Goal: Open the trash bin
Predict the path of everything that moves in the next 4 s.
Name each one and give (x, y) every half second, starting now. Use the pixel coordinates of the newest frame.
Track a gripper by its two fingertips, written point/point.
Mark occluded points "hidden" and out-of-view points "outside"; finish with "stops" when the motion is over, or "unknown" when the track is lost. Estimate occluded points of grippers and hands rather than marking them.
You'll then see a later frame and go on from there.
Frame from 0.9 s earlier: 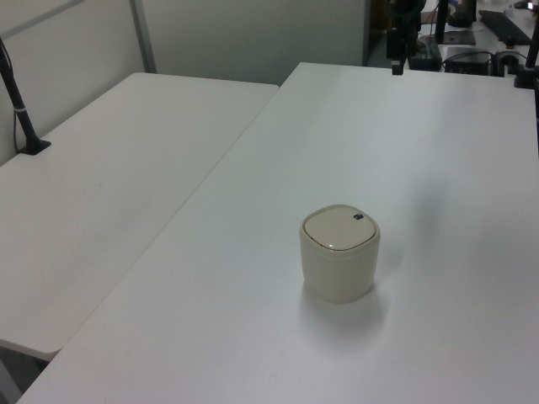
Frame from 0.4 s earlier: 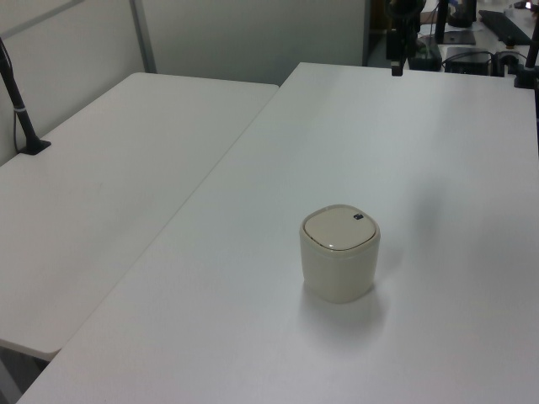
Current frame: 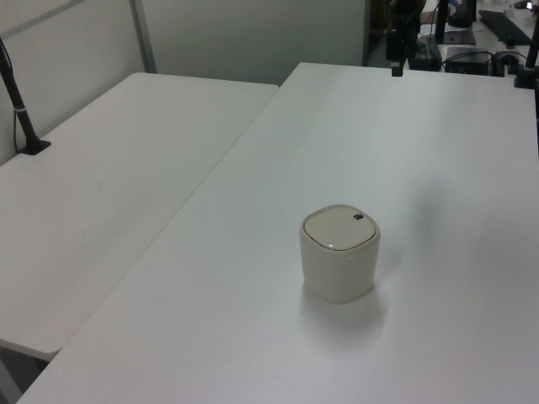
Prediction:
gripper: (411, 57)/(399, 75) (407, 68)/(401, 80) (381, 103)/(381, 103) (351, 170)/(351, 170) (356, 204)/(357, 204) (360, 229)/(360, 230) (360, 201)/(360, 202) (377, 114)/(378, 119) (404, 67)/(393, 86)

